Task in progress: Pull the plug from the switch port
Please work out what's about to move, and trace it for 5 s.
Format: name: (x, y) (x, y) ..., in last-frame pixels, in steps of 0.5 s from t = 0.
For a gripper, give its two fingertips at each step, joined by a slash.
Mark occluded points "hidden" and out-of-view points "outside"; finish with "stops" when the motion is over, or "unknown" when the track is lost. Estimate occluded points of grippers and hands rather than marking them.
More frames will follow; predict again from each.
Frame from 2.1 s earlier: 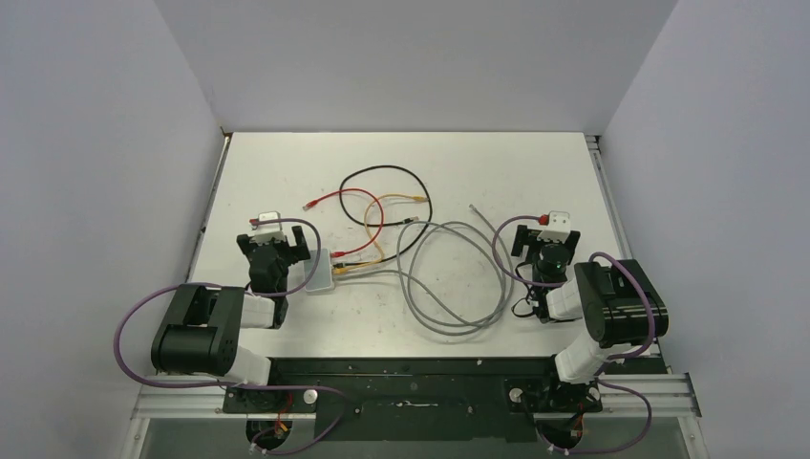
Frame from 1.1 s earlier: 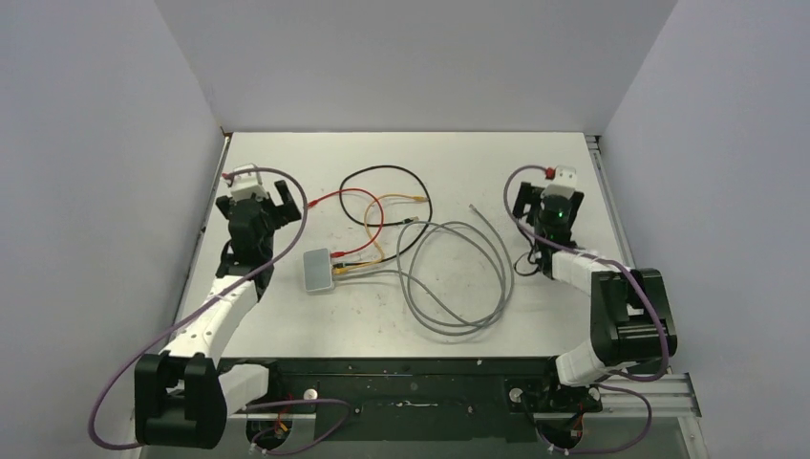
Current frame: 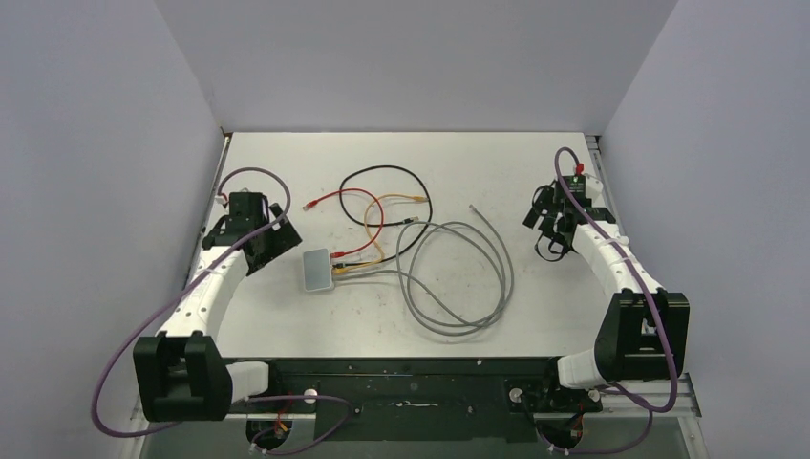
small grey network switch: (318, 270) (318, 270) (318, 270) (319, 269) (325, 270) (334, 273) (362, 277) stops
red ethernet cable: (351, 219) (351, 219) (351, 219) (352, 219) (357, 220) (366, 223) (401, 229) (408, 229) stops
black ethernet cable: (386, 214) (386, 214) (386, 214) (386, 214) (387, 215) (391, 217) (418, 227) (425, 229) stops
yellow ethernet cable: (377, 233) (377, 233) (377, 233) (378, 233) (382, 234) (388, 236) (415, 246) (421, 249) stops
long coiled grey cable: (448, 275) (448, 275) (448, 275) (449, 276) (450, 278) (454, 283) (472, 297) (478, 301) stops
robot's left gripper: (262, 263)/(295, 242) (281, 268)/(308, 245) (290, 274)/(316, 252) (302, 263)/(331, 245) (310, 262)/(336, 249) (322, 263)/(346, 253) (357, 266)/(382, 261) (336, 248)/(372, 242) (298, 263)/(336, 255) (301, 289)/(333, 273) (317, 303)/(344, 282)
robot's right gripper: (532, 225)/(565, 243) (492, 214)/(525, 226) (428, 212)/(463, 213) (433, 214)/(468, 215) (434, 216)/(470, 217) (434, 216)/(470, 217) (431, 218)/(466, 219) (431, 209)/(466, 209) (462, 199)/(498, 202) (452, 209)/(482, 213) (421, 220)/(448, 221)

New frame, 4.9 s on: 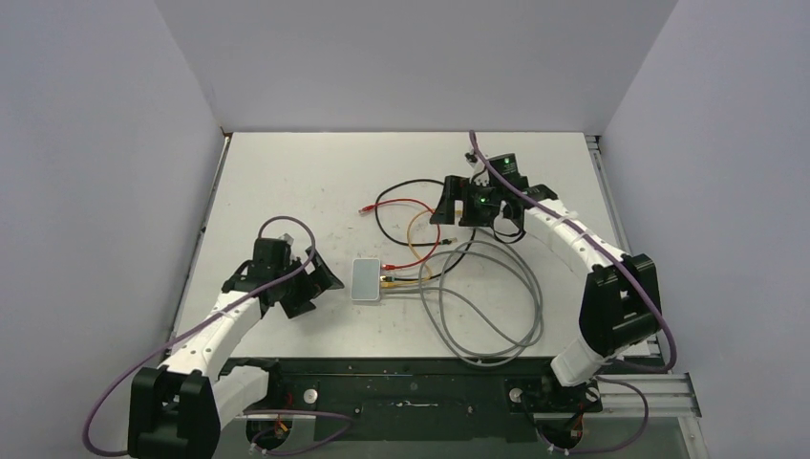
robot's left gripper: (315, 305)/(342, 284) (327, 295)/(350, 272) (336, 291)/(355, 270) (337, 290)/(355, 270) (343, 285)/(359, 267) (345, 286)/(361, 268) stops
robot's right gripper: (431, 221)/(458, 223) (392, 229)/(415, 229) (381, 244)/(403, 245) (377, 246)/(398, 246) (380, 259)/(395, 260) (378, 263)/(390, 265) (379, 269)/(392, 270) (379, 271)/(387, 272) stops

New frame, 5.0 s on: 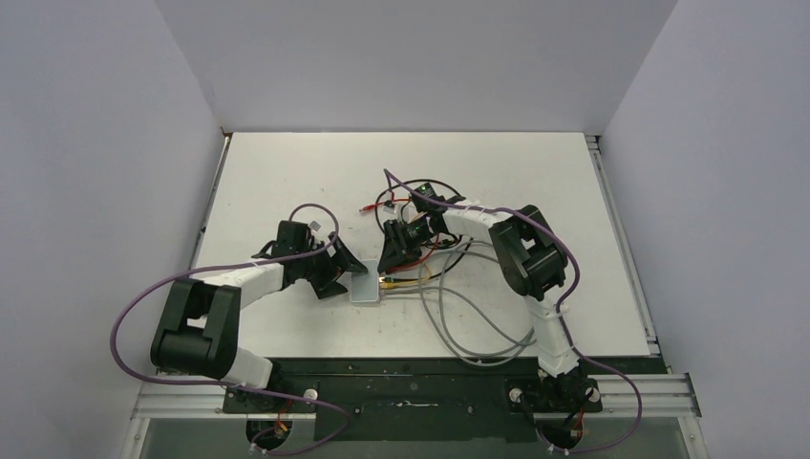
robot's left gripper: (347, 288)/(366, 269) (342, 283)/(374, 275) (342, 292)/(377, 293) (345, 293)/(381, 294) (349, 291)/(379, 292) stops

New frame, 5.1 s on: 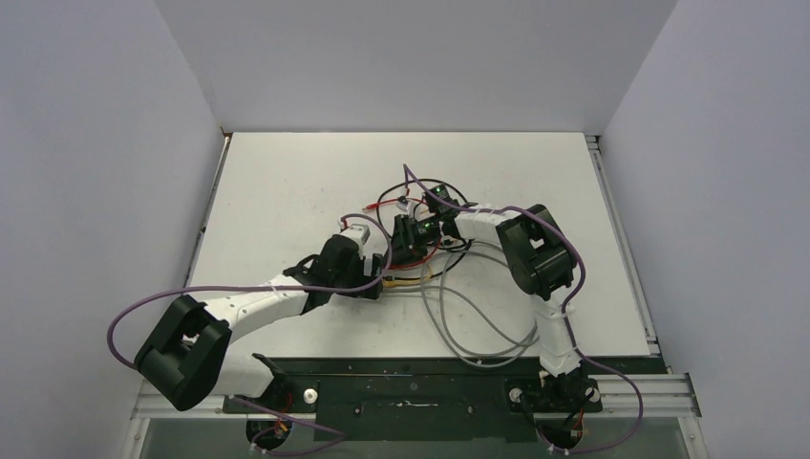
red ethernet cable: (410, 231) (410, 231) (410, 231) (411, 231) (413, 232) (414, 234) (415, 235) (417, 235) (422, 234) (431, 228) (442, 203)
robot's right gripper: (383, 263)/(388, 266) (383, 264)/(388, 266) (380, 263)/(387, 266) (382, 265)/(386, 267) (384, 267)/(386, 268) (385, 267)/(388, 268) (388, 269)/(390, 269) (391, 268)/(393, 268) (400, 264)/(402, 264) (403, 256)/(406, 256) (402, 215)/(405, 215)

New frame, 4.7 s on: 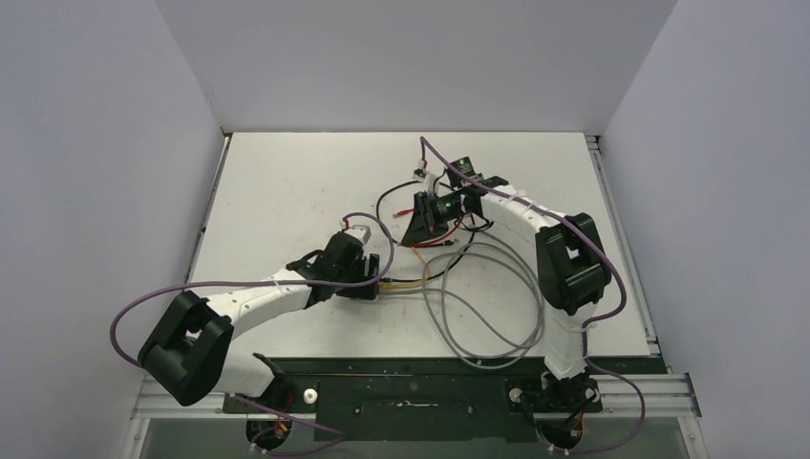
red ethernet cable: (435, 223) (447, 189) (457, 213) (464, 230) (464, 233) (464, 233) (464, 234) (460, 240) (467, 203) (496, 186) (518, 174)
robot's right gripper: (403, 243)/(405, 243) (409, 201)/(411, 201) (422, 230)/(425, 230) (429, 245)/(450, 244) (474, 234)/(497, 235) (484, 244)/(494, 246) (484, 246)/(495, 248) (489, 248)/(493, 248) (495, 211)/(499, 212) (521, 197)/(524, 198) (550, 193)/(553, 195)

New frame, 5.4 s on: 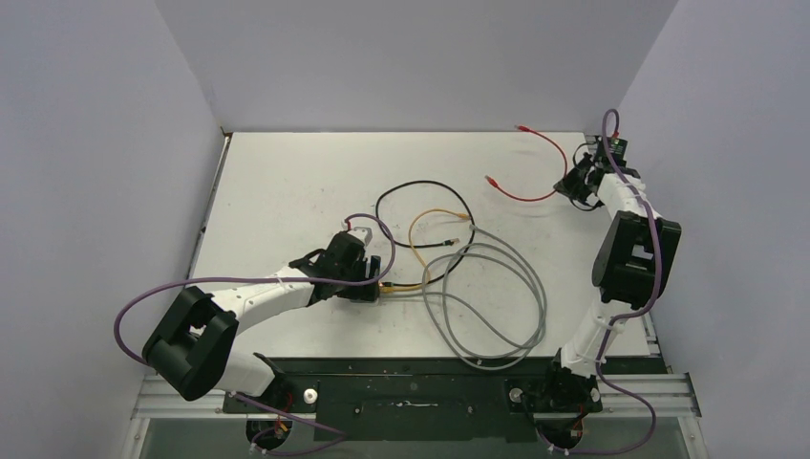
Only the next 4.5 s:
red ethernet cable: (534, 166) (529, 174) (525, 181) stops
robot's right gripper: (556, 187)/(558, 190) (545, 184)/(569, 205) (489, 205)/(516, 220) (456, 219)/(483, 225) (410, 249)/(433, 251) (396, 260)/(415, 263) (390, 265)/(406, 269) (387, 268)/(403, 272) (385, 275)/(396, 277) (386, 281)/(396, 282)

